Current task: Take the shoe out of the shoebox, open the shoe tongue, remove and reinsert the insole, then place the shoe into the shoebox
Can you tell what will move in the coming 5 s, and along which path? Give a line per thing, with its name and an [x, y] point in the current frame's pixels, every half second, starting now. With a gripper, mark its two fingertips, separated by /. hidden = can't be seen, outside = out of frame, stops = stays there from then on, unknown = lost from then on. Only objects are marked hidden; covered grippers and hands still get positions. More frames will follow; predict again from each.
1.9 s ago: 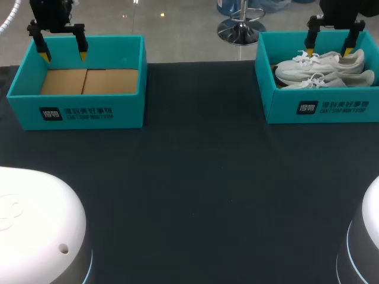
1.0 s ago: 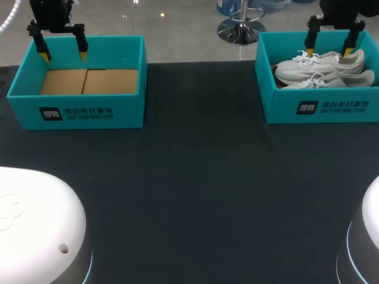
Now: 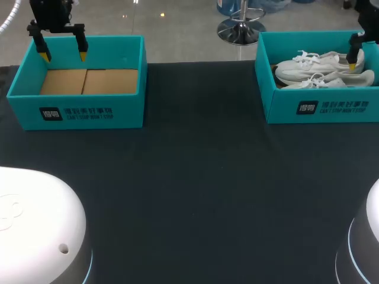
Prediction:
white sneaker: [326, 88] [326, 88] [326, 88] [326, 88] [326, 88] [326, 88] [324, 88] [326, 85] [333, 65] [341, 44] [340, 33]
robot's right gripper: [352, 71]/outside [352, 71]/outside [353, 72]/outside [354, 74]/outside [352, 81]/[378, 77] [351, 84]/[374, 81] [365, 82]/[370, 82] [370, 72]/[373, 72] outside outside outside

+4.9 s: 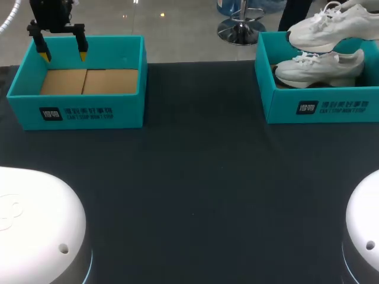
white sneaker: [346, 28] [316, 52] [286, 76] [256, 99] [251, 111] [253, 115] [238, 140] [235, 157] [235, 161] [235, 165] [235, 166]
robot's right gripper: outside outside [351, 32]/[354, 31] [317, 79]/[320, 79] [311, 94]/[314, 94] [312, 96]/[315, 96] [295, 123]/[298, 123] [288, 142]/[291, 142] [287, 148]/[290, 148] [284, 151]/[286, 150] [279, 152]/[292, 151]

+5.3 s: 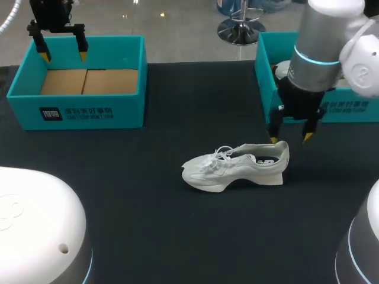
robot's right gripper: [275, 143]/[300, 140] [276, 137]/[298, 123] [284, 141]/[295, 122] [299, 149]/[296, 124] [318, 160]/[302, 134] [311, 156]/[296, 129] [322, 157]/[307, 129] [327, 164]/[313, 136] [329, 160]/[317, 132] [323, 164]/[318, 137] [312, 169]/[307, 144]

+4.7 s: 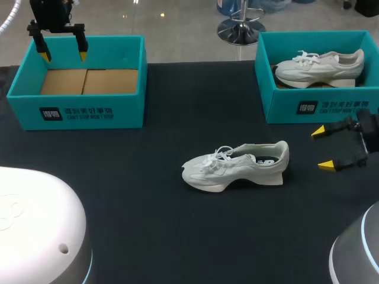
robot's left gripper: [51, 60]/[81, 60] [51, 60]/[81, 60] [51, 60]/[81, 60] [51, 60]/[81, 60] [51, 60]/[81, 60] [51, 60]/[81, 60] [51, 60]/[81, 60] [51, 60]/[81, 60] [51, 60]/[81, 60] [59, 61]/[89, 61] [114, 90]/[145, 93]
robot's right gripper: [318, 165]/[312, 139] [310, 171]/[305, 147] [306, 173]/[303, 148] [297, 175]/[293, 150] [284, 177]/[281, 152] [278, 178]/[274, 154] [273, 180]/[269, 156] [272, 181]/[268, 158] stops

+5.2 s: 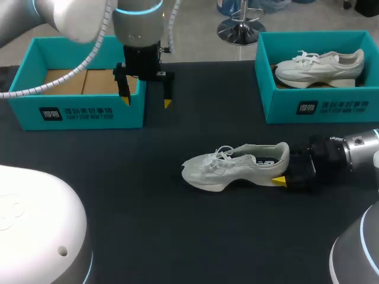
robot's left gripper: [130, 103]/[162, 104] [136, 107]/[168, 110] [156, 124]/[189, 127] [197, 142]/[230, 145] [210, 144]/[242, 148] [219, 145]/[251, 149] [233, 153]/[262, 156] [229, 159]/[256, 163] [237, 156]/[245, 157] [227, 147]/[229, 147] [210, 144]/[220, 145]

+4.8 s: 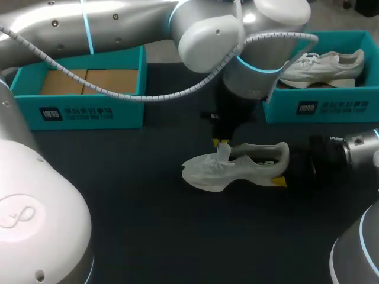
robot's left gripper: [216, 144]/[217, 144] [209, 145]/[228, 146] [212, 148]/[214, 148] [202, 158]/[204, 158] [204, 151]/[211, 151] [205, 136]/[234, 146] [208, 133]/[231, 151] [230, 127]/[245, 151] [244, 129]/[251, 148] [255, 148]/[256, 148] [254, 159]/[254, 160]

